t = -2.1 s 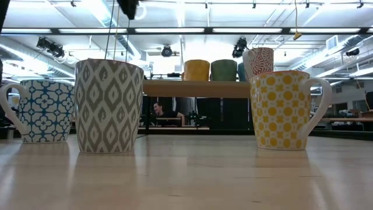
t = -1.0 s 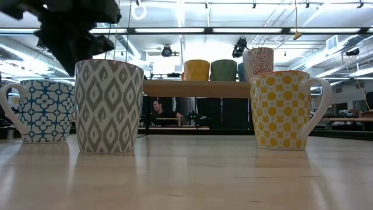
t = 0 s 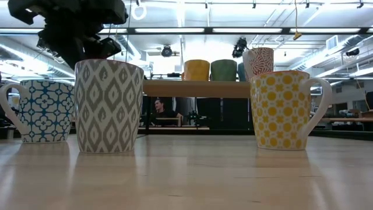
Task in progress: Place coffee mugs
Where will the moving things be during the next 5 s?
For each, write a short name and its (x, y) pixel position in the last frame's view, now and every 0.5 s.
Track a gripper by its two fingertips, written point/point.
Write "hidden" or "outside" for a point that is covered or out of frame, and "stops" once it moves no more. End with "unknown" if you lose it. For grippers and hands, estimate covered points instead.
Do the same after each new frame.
gray diamond-patterned mug: (109, 106) (109, 106) (111, 106) (116, 106) (123, 106) (131, 108) (139, 110) (139, 110) (139, 110) (139, 110) (160, 88)
robot's left gripper: (101, 82)/(86, 77) (93, 94)/(73, 88) (102, 93)/(84, 86) (105, 91)/(88, 84) (100, 89)/(93, 86) (105, 90)/(100, 88) (113, 90)/(110, 89) (115, 91)/(108, 89) (115, 92)/(109, 90) (114, 99)/(109, 97) (121, 92)/(119, 91)

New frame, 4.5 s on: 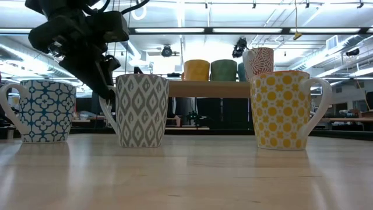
gray diamond-patterned mug: (139, 110) (160, 88) (181, 66) (204, 33) (206, 32) (202, 46) (211, 58) (216, 62) (220, 64) stops
robot's left gripper: (114, 99)/(109, 97) (121, 92)/(119, 91) (152, 61)/(151, 58) (180, 26)/(180, 22) (187, 24)/(188, 21) (188, 36)/(190, 34) (198, 50)/(200, 49) (203, 49)/(206, 47) (206, 57)/(210, 55) (206, 54)/(213, 49) (206, 37)/(214, 32)

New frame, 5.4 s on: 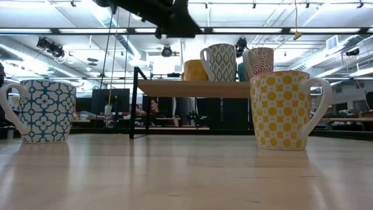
robot's left gripper: (195, 37)/(201, 33) (189, 57)/(195, 55) (196, 59)/(202, 57) (198, 53)/(204, 50) (191, 52)/(198, 51) (196, 57)/(204, 55) (199, 56)/(206, 54) (197, 45)/(204, 43) (171, 21)/(175, 15) (118, 32)/(120, 23) (56, 47)/(58, 37)

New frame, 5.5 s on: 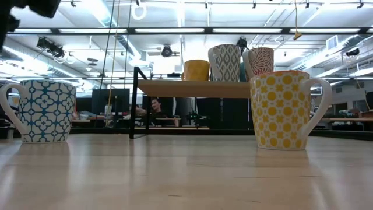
blue floral-patterned mug: (43, 111) (43, 111) (43, 111) (43, 111) (44, 111) (50, 104) (72, 86) (108, 66) (144, 47) (167, 39) (169, 48)
robot's left gripper: outside outside/(3, 81) (10, 95)/(16, 97) (14, 98)/(17, 100) (15, 99)/(16, 100) (17, 93)/(18, 94) (41, 68)/(42, 67) (103, 21)/(104, 18) (145, 24)/(147, 22) (152, 43)/(154, 41) (156, 58)/(158, 57)

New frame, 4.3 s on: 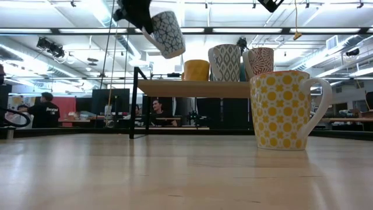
blue floral-patterned mug: (166, 35) (168, 44) (171, 53) (173, 61) (175, 62) (175, 62) (175, 62) (175, 62) (175, 62) (189, 62) (191, 62)
robot's left gripper: (150, 34)/(152, 33) (156, 55)/(158, 54) (156, 58)/(159, 57) (159, 57)/(162, 56) (160, 57)/(164, 55) (160, 52)/(165, 49) (155, 41)/(160, 38) (151, 48)/(156, 46) (155, 62)/(160, 60) (168, 61)/(174, 58) (169, 62)/(174, 60)

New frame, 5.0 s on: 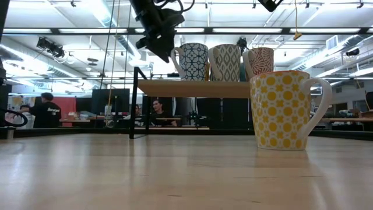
robot's left gripper: (169, 62)/(174, 60) (170, 61)/(176, 59) (174, 59)/(180, 56) (143, 69)/(147, 68) (146, 58)/(148, 57) (160, 45)/(161, 41) (160, 44)/(162, 40) (160, 44)/(162, 40) (160, 44)/(162, 40) (145, 25)/(144, 21) (95, 42)/(92, 38)

